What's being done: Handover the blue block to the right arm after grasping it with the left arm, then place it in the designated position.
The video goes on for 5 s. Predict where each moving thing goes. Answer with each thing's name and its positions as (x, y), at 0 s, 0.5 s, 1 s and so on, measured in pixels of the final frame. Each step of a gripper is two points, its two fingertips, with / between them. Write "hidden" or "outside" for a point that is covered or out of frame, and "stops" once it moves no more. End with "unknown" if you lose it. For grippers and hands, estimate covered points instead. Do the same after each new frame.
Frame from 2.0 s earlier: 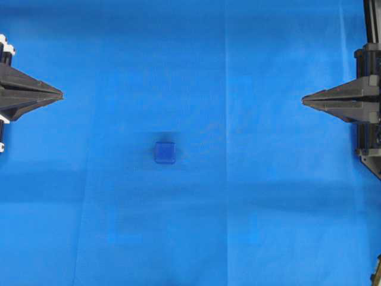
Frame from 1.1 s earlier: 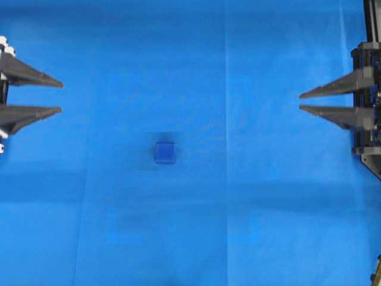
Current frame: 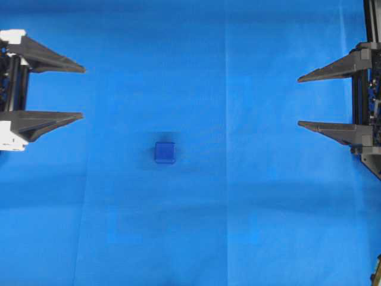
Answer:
robot's left gripper: (85, 64)/(79, 121) (146, 64)/(143, 121) (174, 75)/(173, 130) (177, 90)/(175, 142) (174, 106)/(171, 158) (175, 112)/(172, 163) (175, 112)/(172, 163) (175, 113)/(172, 163) (173, 121)/(172, 168) (171, 131)/(170, 173) (173, 138)/(173, 177)
robot's right gripper: (305, 129)/(302, 74) (305, 128)/(302, 74) (305, 128)/(302, 74) (305, 128)/(302, 74) (305, 129)/(301, 75) (304, 129)/(300, 75) (304, 129)/(300, 75) (304, 129)/(300, 75) (303, 129)/(300, 76) (298, 127)/(295, 74) (296, 127)/(294, 74)

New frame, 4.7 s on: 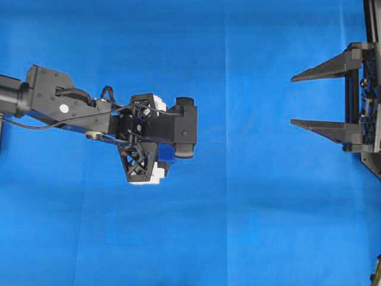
blue block: (165, 153) (165, 153) (165, 153) (165, 152) (161, 149) (157, 141) (153, 131) (151, 128) (151, 127) (155, 127) (158, 125)
robot's left gripper: (173, 134)/(173, 174) (171, 140)/(170, 178) (171, 148)/(170, 168) (170, 148)/(170, 168) (165, 145)/(164, 166) (166, 134)/(165, 158) (158, 122)/(157, 149) (159, 119)/(157, 147) (159, 119)/(158, 146) (160, 119)/(159, 146) (170, 118)/(169, 146)

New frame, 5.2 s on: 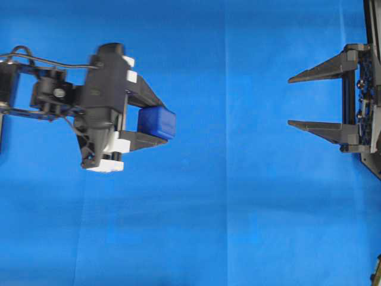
blue block: (157, 123) (151, 118) (145, 114) (141, 110) stops
robot's left gripper: (169, 115)/(167, 143) (159, 103)/(155, 134) (156, 100)/(152, 132) stops
robot's right gripper: (294, 128)/(291, 75) (294, 128)/(291, 75) (294, 128)/(291, 75) (293, 128)/(291, 72) (292, 126)/(298, 77) (293, 139)/(303, 111) (292, 140)/(303, 113) (292, 140)/(303, 113) (292, 140)/(302, 113) (260, 139)/(262, 112) (202, 137)/(196, 115)

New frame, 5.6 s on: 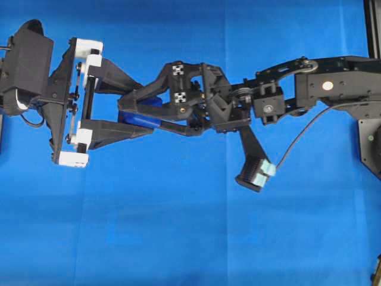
blue block: (141, 110) (140, 110) (139, 109) (141, 109) (157, 108) (201, 106) (209, 105) (217, 104) (218, 102) (220, 101) (221, 100)
robot's left gripper: (155, 100)/(151, 130) (154, 100)/(151, 130) (153, 99)/(150, 130) (155, 86)/(148, 143) (154, 86)/(147, 145) (152, 86)/(146, 145) stops
robot's right gripper: (139, 131)/(123, 108) (133, 128)/(116, 107) (131, 122)/(119, 107) (130, 119)/(119, 104) (144, 122)/(134, 106) (194, 115)/(188, 99) (197, 122)/(191, 100) (205, 126)/(200, 91) (206, 122)/(205, 89) stops

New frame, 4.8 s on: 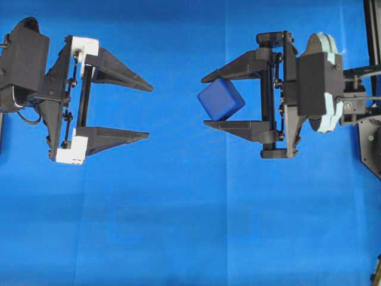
blue block: (221, 99) (222, 100) (225, 103) (235, 109) (236, 110) (225, 119) (204, 131) (174, 146) (164, 154) (164, 157) (173, 157)
robot's right gripper: (207, 121)/(206, 88) (207, 122)/(206, 89) (209, 124)/(209, 92) (221, 129)/(223, 100) (221, 130)/(224, 100) (217, 133)/(219, 105) (189, 153)/(191, 127) (162, 161)/(165, 140) (150, 170)/(154, 150) (148, 172)/(152, 152) (147, 174)/(153, 149)

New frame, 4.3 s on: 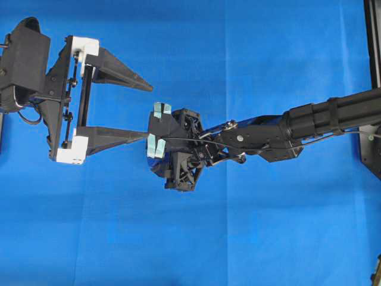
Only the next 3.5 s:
blue block: (160, 157) (169, 157) (178, 157) stops
robot's right gripper: (148, 171)/(152, 151) (148, 172)/(152, 152) (146, 180)/(154, 145) (147, 169)/(157, 132) (168, 149)/(179, 107) (198, 134)/(207, 86) (215, 129)/(222, 79) (221, 128)/(226, 76)

